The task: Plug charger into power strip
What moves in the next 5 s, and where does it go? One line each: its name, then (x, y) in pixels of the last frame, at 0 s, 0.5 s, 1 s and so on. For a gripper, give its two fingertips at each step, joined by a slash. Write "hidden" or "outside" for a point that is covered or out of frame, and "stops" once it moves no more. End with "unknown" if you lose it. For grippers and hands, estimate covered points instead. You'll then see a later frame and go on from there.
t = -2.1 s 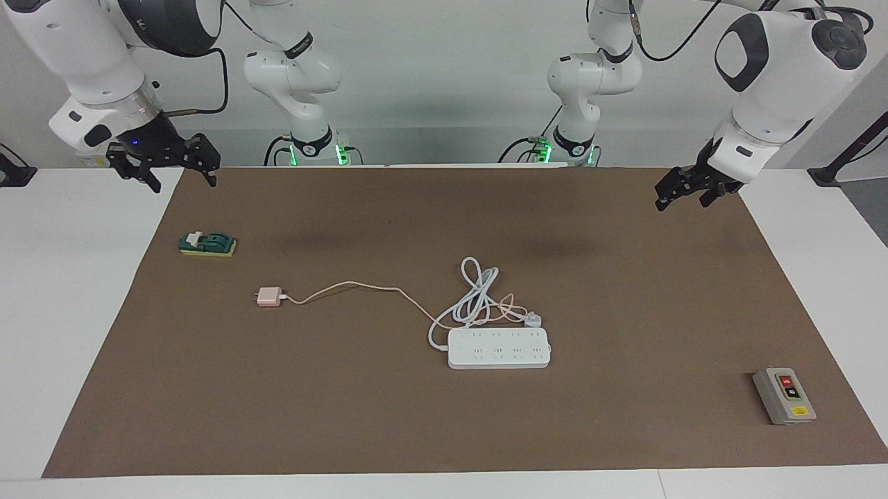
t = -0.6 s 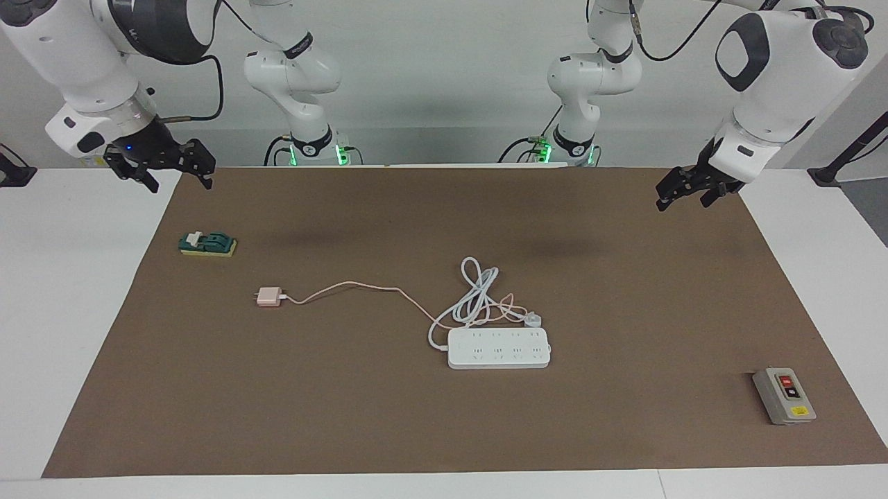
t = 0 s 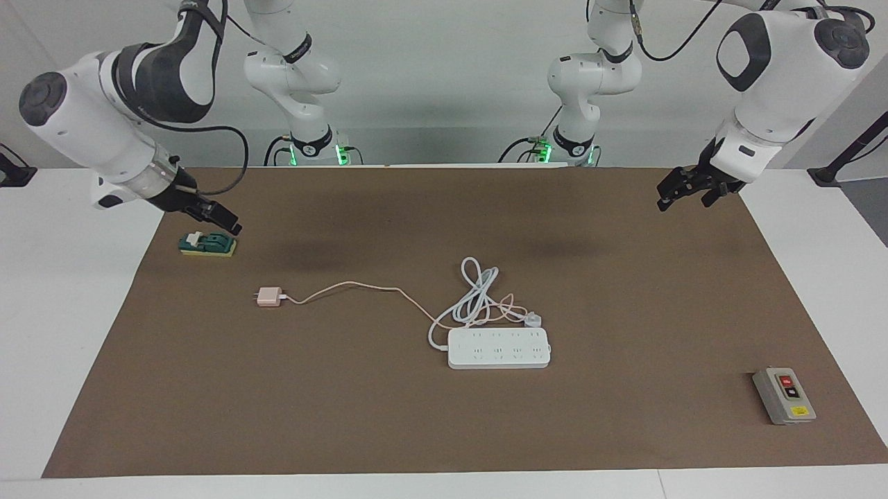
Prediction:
pink charger: (269, 297) (269, 297) (269, 297) (269, 297) (269, 297) (269, 297) (272, 299) (297, 299) (351, 288) (417, 269) (467, 258)
robot's left gripper: (664, 206)/(705, 202) (664, 206)/(705, 202) (666, 206)/(707, 202) (666, 208)/(706, 203) (666, 210)/(707, 206) (662, 211)/(703, 207) (658, 210)/(699, 209) (636, 216)/(664, 221) (634, 235)/(639, 242) (621, 254)/(613, 268) (561, 257)/(554, 277)
robot's right gripper: (203, 218)/(237, 231) (247, 246)/(260, 275) (268, 275)/(271, 308) (263, 282)/(262, 317) (265, 282)/(265, 317) (268, 286)/(269, 316) (272, 295)/(271, 312) (296, 295)/(297, 313) (356, 283)/(358, 303) (419, 263)/(424, 282) (475, 250)/(480, 269)

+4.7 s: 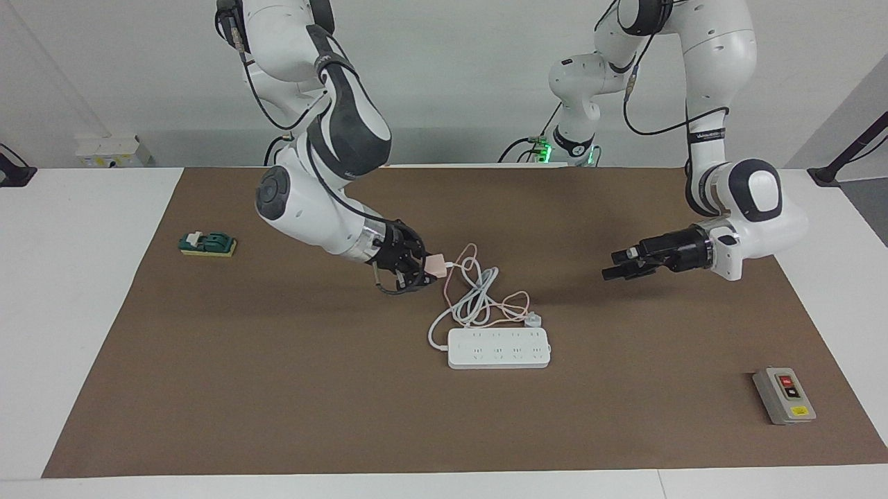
pink charger: (434, 265) (491, 253) (498, 251) (498, 251) (499, 252) (500, 254) (505, 258) (530, 264) (573, 285) (570, 298) (553, 317)
robot's left gripper: (602, 262)/(594, 279) (539, 249)/(533, 271) (523, 230)/(514, 256) (503, 229)/(495, 254) (499, 240)/(495, 254) (498, 246)/(496, 254) (507, 251)/(504, 259) (539, 258)/(539, 266) (572, 277)/(580, 285) (564, 301)/(574, 312) (556, 315)/(562, 326)
robot's right gripper: (443, 256)/(448, 276) (487, 248)/(492, 266) (491, 246)/(495, 264) (490, 246)/(495, 264) (490, 246)/(495, 264) (490, 247)/(494, 265) (486, 238)/(493, 273) (451, 249)/(454, 288) (355, 248)/(363, 285) (253, 254)/(289, 269) (186, 240)/(241, 240)

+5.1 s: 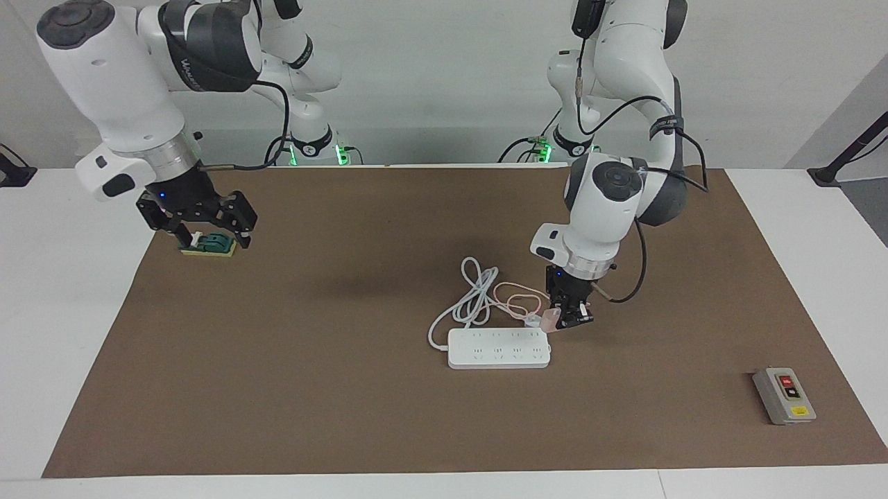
pink charger: (551, 319) (548, 327) (544, 333) (537, 330) stops
robot's left gripper: (556, 315)/(562, 327) (558, 326)/(563, 338) (547, 330)/(550, 341) (541, 324)/(545, 336) (542, 320)/(546, 331) (541, 321)/(545, 332) (542, 323)/(545, 336) (542, 324)/(544, 337) (541, 324)/(543, 337) (532, 316)/(537, 338) (558, 271)/(576, 310)
robot's right gripper: (182, 236)/(237, 236) (162, 186)/(216, 184) (166, 184)/(217, 184) stops

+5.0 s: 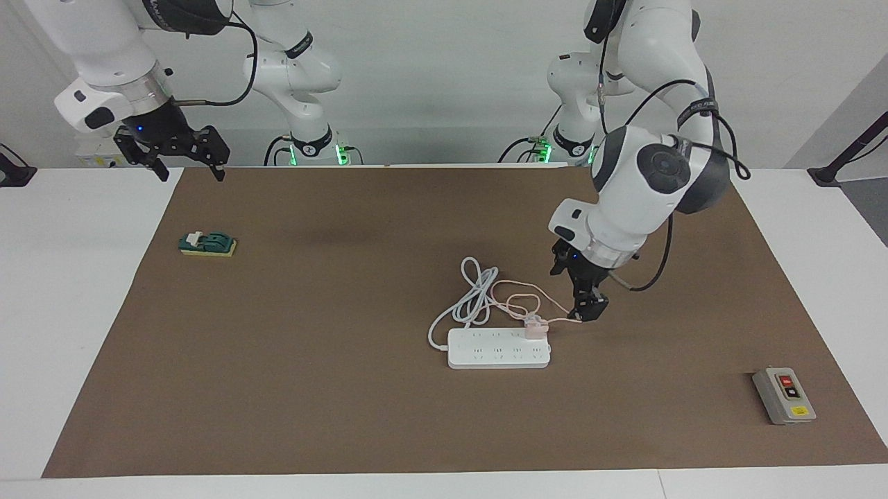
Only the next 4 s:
robot's left gripper: (558, 273)/(575, 313) (598, 190)/(636, 221) (649, 185)/(695, 193) (651, 181)/(696, 184) (652, 184)/(697, 184) (662, 186)/(707, 184) stops

